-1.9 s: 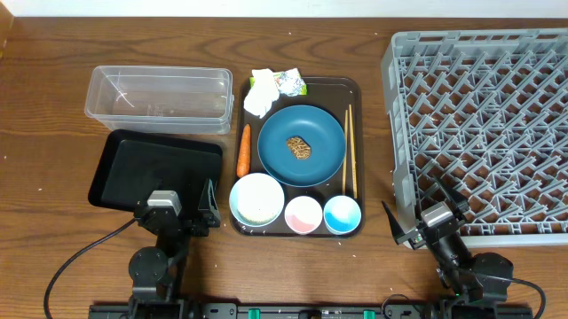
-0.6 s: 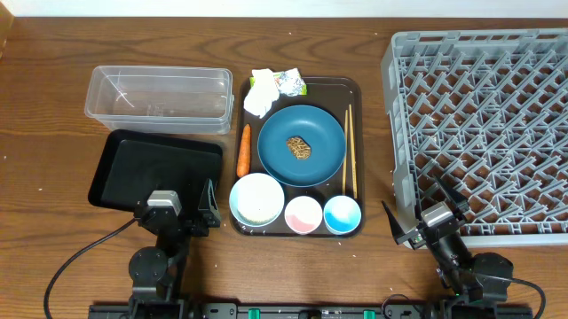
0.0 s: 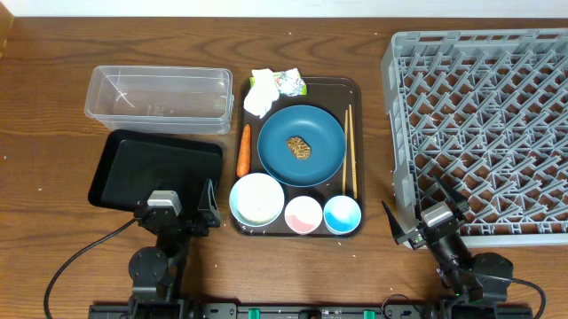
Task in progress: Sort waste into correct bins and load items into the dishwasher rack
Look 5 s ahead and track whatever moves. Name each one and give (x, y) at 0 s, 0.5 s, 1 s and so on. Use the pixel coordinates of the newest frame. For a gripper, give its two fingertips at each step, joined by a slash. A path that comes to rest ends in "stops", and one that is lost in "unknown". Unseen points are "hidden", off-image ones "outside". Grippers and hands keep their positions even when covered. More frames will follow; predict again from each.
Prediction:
robot's left gripper: (164, 182)/(208, 181) (164, 182)/(208, 181) (174, 180)/(217, 183) (181, 175)/(225, 185) (176, 156)/(223, 164) (215, 137)/(255, 140) (244, 138)/(283, 145) (246, 152)/(289, 162) (271, 202)/(303, 217) (285, 210)/(306, 221) (291, 218)/(292, 218)
robot's right gripper: (384, 202)/(428, 176) (384, 202)/(428, 176) (384, 202)/(427, 176) (383, 202)/(427, 175) (390, 192)/(432, 167) (379, 170)/(410, 154) (383, 169)/(417, 162) (386, 167)/(419, 164) (389, 176)/(421, 179) (390, 179)/(420, 183) (390, 180)/(420, 185)

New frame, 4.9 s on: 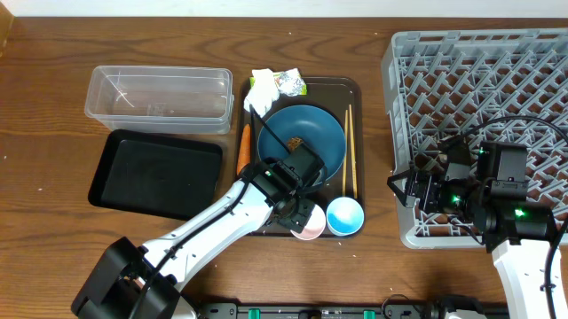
pink cup: (308, 221) (316, 191) (338, 184) (345, 186) (362, 163) (473, 153) (505, 181) (518, 191) (514, 187) (508, 185) (508, 185)
robot's left gripper: (293, 216)/(294, 217) (284, 189)/(285, 190) (326, 170)/(327, 171) (335, 174)/(336, 175) (313, 146)/(331, 163) (304, 158)/(324, 172) (302, 159)/(322, 173) (302, 159)/(322, 173) (302, 159)/(322, 173) (301, 170)/(325, 186) (321, 192)/(341, 206)
robot's right gripper: (390, 180)/(420, 185) (389, 179)/(419, 183) (371, 182)/(373, 155) (351, 210)/(344, 183) (363, 171)/(369, 158) (467, 151)/(486, 166) (521, 187)/(534, 210) (511, 183)/(523, 205) (515, 166)/(531, 197) (497, 146)/(512, 173) (479, 150)/(500, 174)

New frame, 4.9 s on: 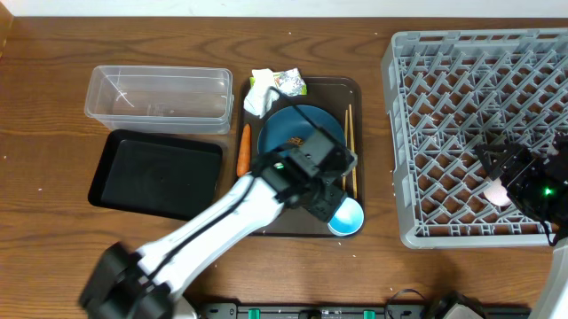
light blue cup: (345, 216) (340, 193) (335, 169) (344, 172) (344, 173) (418, 180) (503, 187) (565, 190) (560, 183) (553, 186) (553, 186)
robot's left gripper: (319, 191)/(340, 206) (329, 205)/(329, 206) (322, 159)/(322, 160) (338, 160)/(338, 160) (339, 163)/(339, 164) (327, 147)/(336, 157) (329, 153)/(337, 163) (328, 156)/(336, 166) (328, 157)/(336, 166) (316, 160)/(330, 167) (249, 156)/(276, 160)
robot's right gripper: (479, 149)/(500, 173) (479, 153)/(502, 178) (463, 152)/(482, 165) (392, 172)/(399, 150) (342, 197)/(341, 166) (354, 176)/(367, 159) (518, 148)/(539, 167) outside (562, 164)/(556, 195) (566, 130)/(565, 161) (415, 148)/(444, 159)

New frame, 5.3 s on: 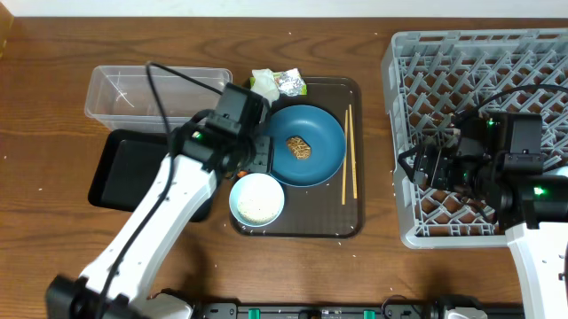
dark blue plate: (302, 145) (302, 145) (302, 145) (303, 145) (306, 145) (309, 149) (286, 155) (223, 161) (144, 161) (129, 160) (130, 158)
brown food scrap: (298, 148) (298, 148) hidden hidden hidden (306, 149) (286, 156) (261, 165) hidden hidden hidden
robot's left gripper: (242, 152)/(269, 154) (240, 175)/(266, 176) (264, 201)/(289, 207) (257, 145)/(281, 145) (258, 152)/(275, 152) (270, 150)/(272, 150) (250, 135)/(251, 135) (139, 186)/(140, 185) (102, 178)/(103, 177) (101, 159)/(102, 159) (104, 154)/(104, 154)

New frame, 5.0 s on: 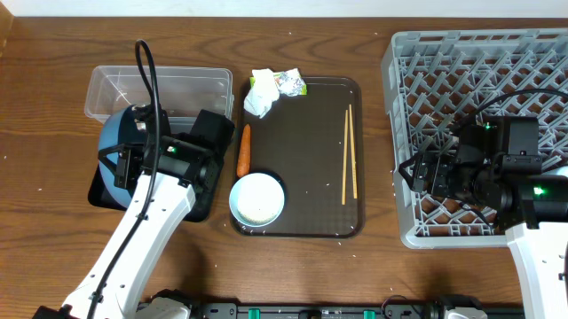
dark blue plate: (130, 158) (144, 154) (137, 157) (216, 145) (292, 161) (343, 164) (428, 122) (513, 80) (563, 60) (556, 75) (538, 94)
robot's left gripper: (104, 154)/(104, 154) (119, 148)/(120, 148) (114, 153)/(115, 153) (164, 151)/(166, 151) (241, 152)/(242, 152) (278, 156)/(280, 157) (268, 150)/(297, 158) (261, 153)/(299, 162) (260, 153)/(301, 163) (257, 160)/(298, 169) (254, 162)/(298, 172)
robot's right gripper: (402, 168)/(439, 176) (402, 167)/(439, 175) (401, 169)/(439, 177) (401, 167)/(439, 176) (381, 158)/(407, 154) (369, 158)/(370, 158) (403, 143)/(403, 143) outside outside outside (532, 59)/outside

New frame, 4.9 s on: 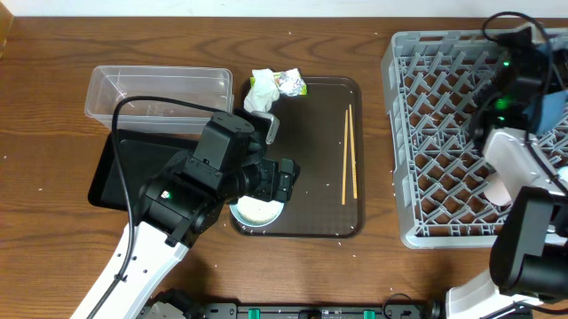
dark blue plate: (543, 93) (516, 99) (506, 101) (500, 101) stops
wooden chopstick: (344, 157) (344, 157) (344, 157) (344, 157) (344, 157) (344, 157) (344, 156) (388, 128) hidden hidden hidden
robot's left gripper: (256, 161)/(298, 170) (252, 166)/(297, 176) (250, 172)/(294, 182) (242, 168)/(287, 180) (233, 166)/(280, 179) stops
robot's right gripper: (551, 62)/outside (500, 55)/(544, 40) (505, 58)/(550, 46) (417, 95)/(464, 83) (340, 145)/(364, 145) (337, 164)/(349, 166) (342, 167)/(342, 167) (370, 132)/(370, 132) (425, 130)/(425, 130) (374, 135)/(396, 132) (342, 152)/(359, 153)

